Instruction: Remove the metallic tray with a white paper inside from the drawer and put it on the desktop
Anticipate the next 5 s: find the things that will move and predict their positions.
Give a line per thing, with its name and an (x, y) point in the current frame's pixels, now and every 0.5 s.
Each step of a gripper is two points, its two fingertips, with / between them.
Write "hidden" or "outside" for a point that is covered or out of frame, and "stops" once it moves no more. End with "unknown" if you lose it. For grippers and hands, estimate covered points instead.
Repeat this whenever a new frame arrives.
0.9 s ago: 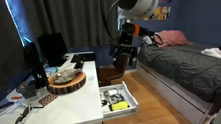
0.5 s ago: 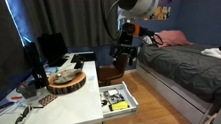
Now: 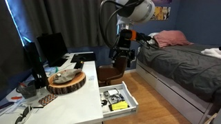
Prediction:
gripper: (128, 67)/(115, 67) (126, 75)/(115, 76) (127, 78)/(117, 80) (125, 81)/(116, 83) (125, 82)/(116, 84) (123, 86)/(114, 88) (122, 88)/(114, 90) (119, 90)/(116, 90) (119, 91)/(117, 91) stops

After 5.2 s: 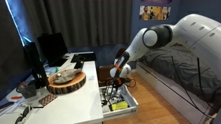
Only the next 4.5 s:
metallic tray with white paper: (110, 92) (113, 88) (112, 85) (102, 87) (91, 90) (87, 91) stops
gripper: (117, 90)/(117, 90) (120, 86)/(119, 86) (120, 83)/(120, 83) (112, 82)/(111, 82) (100, 87)/(100, 87) (97, 89)/(97, 89) (98, 88)/(97, 88) (98, 89)/(95, 89) (102, 83)/(94, 85) (115, 79)/(106, 82)

